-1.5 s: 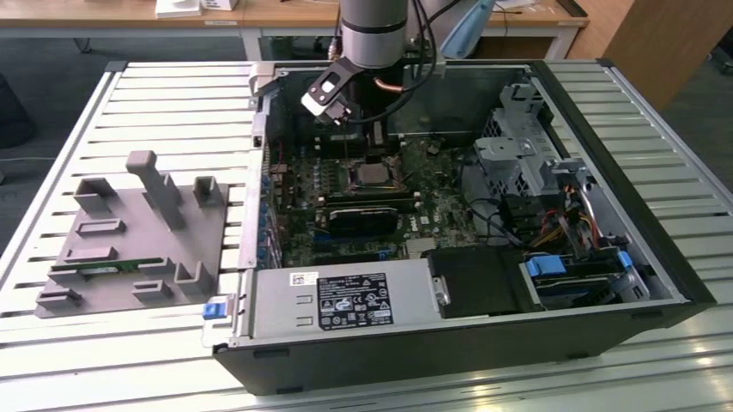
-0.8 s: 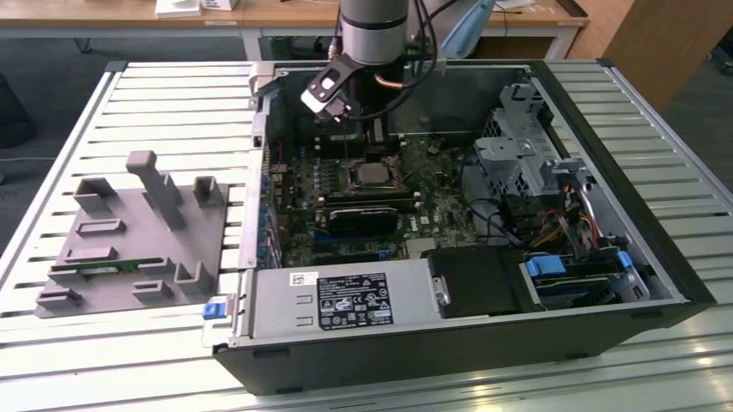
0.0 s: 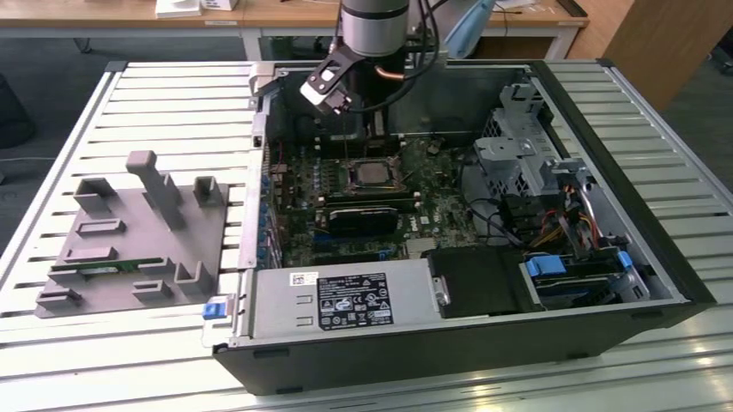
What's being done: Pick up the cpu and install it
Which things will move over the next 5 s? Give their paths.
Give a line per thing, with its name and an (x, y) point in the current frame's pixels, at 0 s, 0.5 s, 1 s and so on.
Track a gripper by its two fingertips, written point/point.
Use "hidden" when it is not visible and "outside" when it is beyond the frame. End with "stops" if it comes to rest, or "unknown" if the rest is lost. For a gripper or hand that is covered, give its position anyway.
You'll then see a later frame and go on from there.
gripper: (373, 160)/(373, 160) (374, 152)/(374, 151) (375, 144)/(375, 143) (376, 148)/(376, 148) (383, 149)/(383, 149) (392, 149)/(392, 149) (396, 150)/(396, 149) (400, 150)/(400, 150) (403, 150)/(403, 150) stops

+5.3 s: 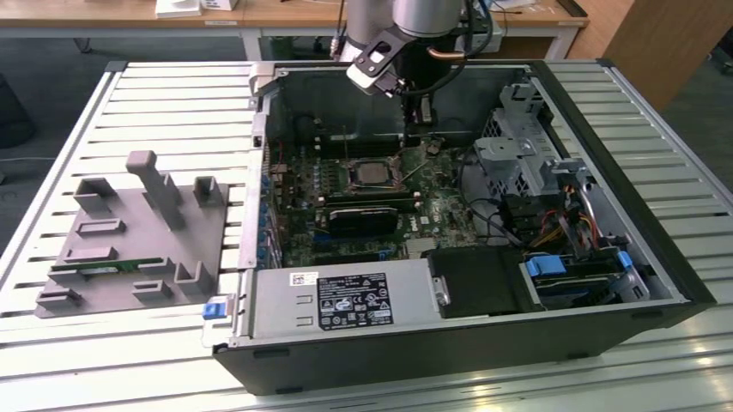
gripper: (410, 150)/(410, 150) (416, 149)/(416, 149) (420, 149)/(420, 149) (422, 150)/(422, 149) (424, 150)/(424, 150) (425, 150)/(425, 150) (427, 150)/(427, 150) (428, 151)/(428, 150) stops

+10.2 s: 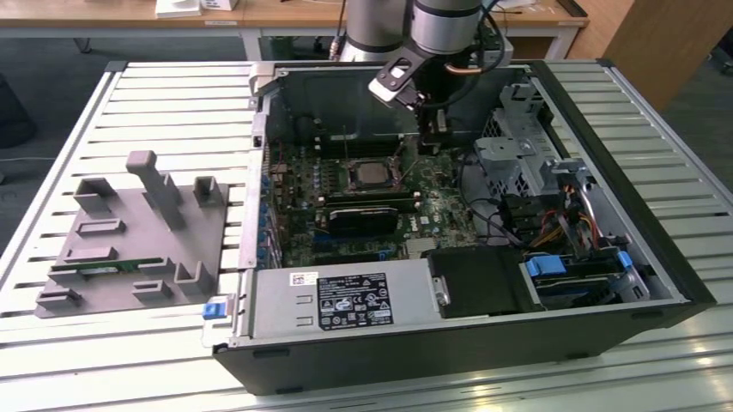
gripper: (424, 157)/(424, 157) (422, 157)/(422, 157) (420, 157)/(420, 157) (419, 158)/(419, 157) (417, 158)/(417, 157) (416, 158)/(416, 157) (414, 158)/(414, 158) (413, 158)/(412, 158) (409, 158)/(409, 158) stops

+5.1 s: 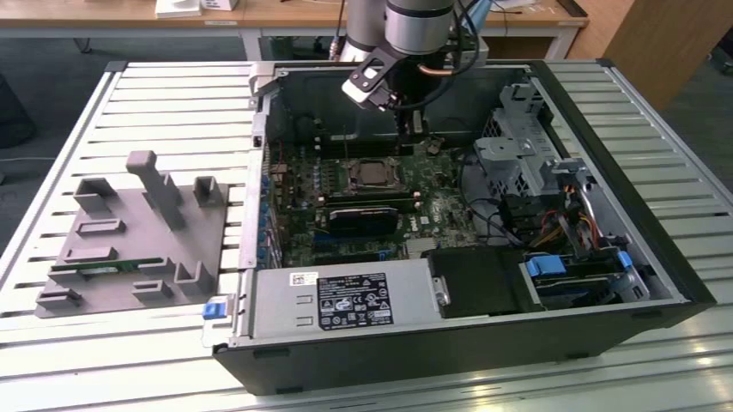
gripper: (404, 158)/(404, 158) (403, 159)/(403, 158) (401, 160)/(401, 159) (399, 160)/(399, 160) (394, 161)/(394, 161) (393, 162)/(393, 162) stops

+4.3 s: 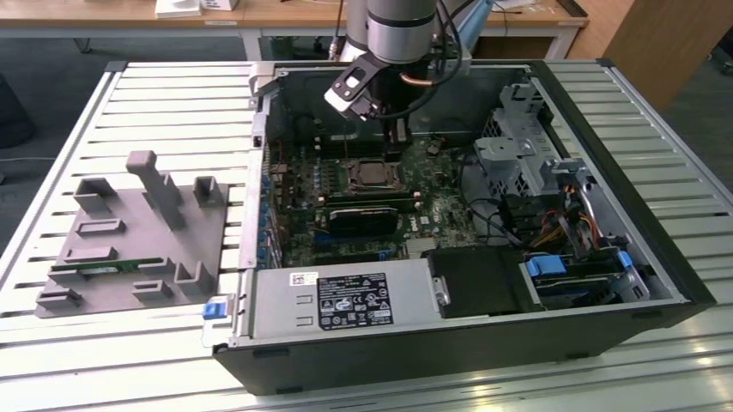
gripper: (391, 165)/(391, 165) (389, 165)/(389, 165) (388, 166)/(388, 165) (387, 166)/(387, 166) (386, 166)/(386, 166) (385, 166)/(385, 166) (383, 166)/(383, 166) (381, 168)/(381, 168) (380, 171)/(380, 171) (378, 173)/(378, 173) (374, 174)/(374, 174)

